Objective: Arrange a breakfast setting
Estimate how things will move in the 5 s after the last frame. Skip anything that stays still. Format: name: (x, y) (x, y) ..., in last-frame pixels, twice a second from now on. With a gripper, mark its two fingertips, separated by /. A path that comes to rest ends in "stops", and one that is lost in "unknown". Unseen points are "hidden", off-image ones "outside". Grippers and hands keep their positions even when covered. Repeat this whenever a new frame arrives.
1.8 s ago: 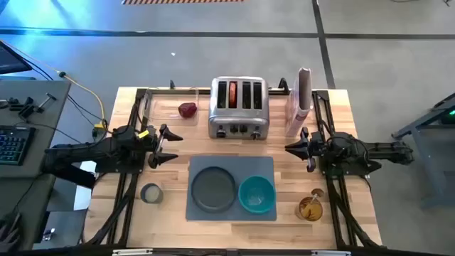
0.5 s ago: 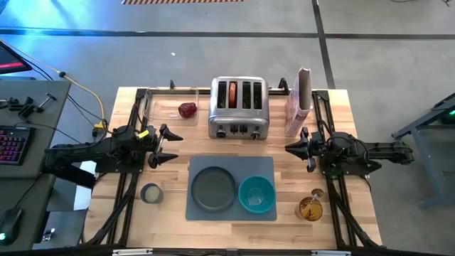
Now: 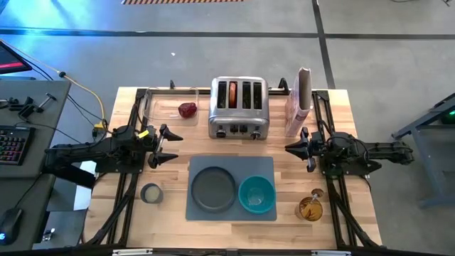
robot's left gripper: (183, 141)/(178, 156) (183, 141)/(178, 156) (183, 138)/(179, 153) (181, 128)/(181, 142) (172, 107)/(179, 120) (172, 77)/(187, 87) (169, 73)/(184, 84) (176, 87)/(188, 96) (179, 96)/(190, 105) (181, 104)/(191, 112) (183, 107)/(193, 116)

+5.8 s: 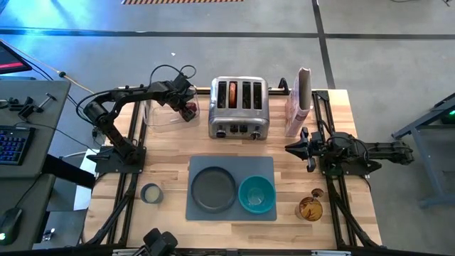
red apple: (188, 109) (185, 102) (186, 103) (193, 122) (202, 149) (205, 165) (207, 173) (208, 176) stops
robot's left gripper: (183, 106)/(191, 115) (179, 102)/(188, 110) (181, 97)/(190, 105) (192, 119)/(198, 129) (200, 149)/(204, 161) (203, 164)/(207, 176) (207, 169)/(212, 181) (205, 170)/(210, 184) (206, 173)/(211, 187) (205, 173)/(211, 188) (208, 169)/(215, 184)

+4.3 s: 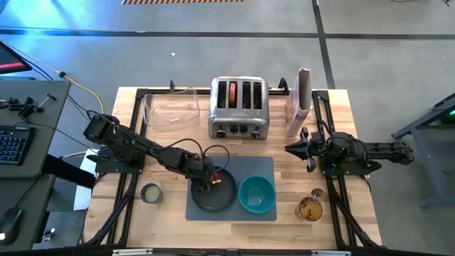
robot's left gripper: (205, 174)/(211, 187) (206, 171)/(213, 186) (213, 164)/(220, 178) (228, 151)/(233, 165) (237, 125)/(242, 139) (233, 97)/(240, 109) (229, 84)/(237, 95) (222, 70)/(235, 80) (219, 71)/(233, 78) (223, 78)/(236, 83) (225, 84)/(238, 90)

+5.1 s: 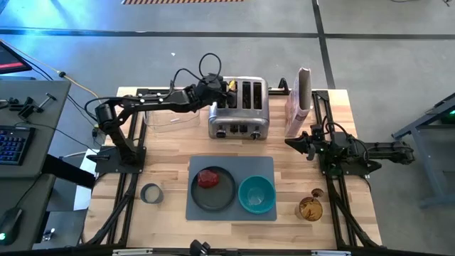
bagel half: (232, 94) (232, 94) (232, 94) (232, 94) (232, 94) (232, 94) (233, 93) (233, 87) (230, 78) (227, 95) (227, 131)
robot's left gripper: (224, 85)/(237, 90) (224, 86)/(237, 92) (226, 87)/(238, 94) (229, 89)/(237, 93) (232, 90)/(237, 93) (235, 93)/(236, 93) (236, 92)/(236, 92) (234, 86)/(234, 86) (229, 78)/(229, 78) (227, 97)/(227, 97) (226, 134)/(226, 134)

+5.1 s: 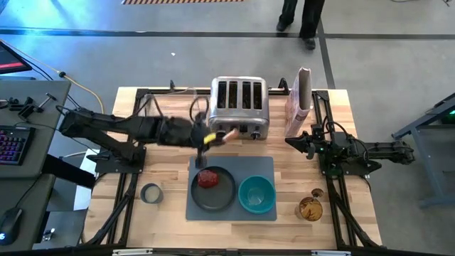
bagel half: (227, 138) (221, 166) (217, 187) (217, 191) (217, 192) (218, 192) (218, 194) stops
robot's left gripper: (225, 142)/(225, 142) (219, 172)/(219, 172) (218, 196)/(218, 196) (217, 202)/(217, 202) (217, 197)/(217, 198) (216, 197)/(216, 199) (216, 196)/(215, 201) (216, 196)/(216, 201) (227, 192)/(227, 197) (243, 171)/(244, 175) (251, 152)/(252, 156)
robot's right gripper: (286, 140)/(286, 140) (286, 140)/(286, 140) (285, 141)/(285, 140) (285, 141)/(285, 140) (285, 142)/(285, 141) (285, 143)/(285, 142) (285, 143)/(285, 142) (285, 143)/(285, 143) (285, 145)/(285, 144) (293, 142)/(292, 141) (321, 133)/(317, 126)

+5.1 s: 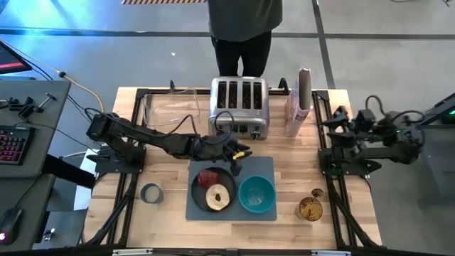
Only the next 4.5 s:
robot's left gripper: (251, 149)/(252, 152) (251, 138)/(253, 141) stops
robot's right gripper: (327, 133)/(323, 124) (335, 136)/(331, 128) (329, 164)/(328, 160) (329, 167)/(328, 164) (315, 158)/(309, 154) (322, 182)/(320, 179) (324, 190)/(324, 185) (320, 192)/(322, 186) (317, 196)/(319, 190) (315, 197)/(317, 192)

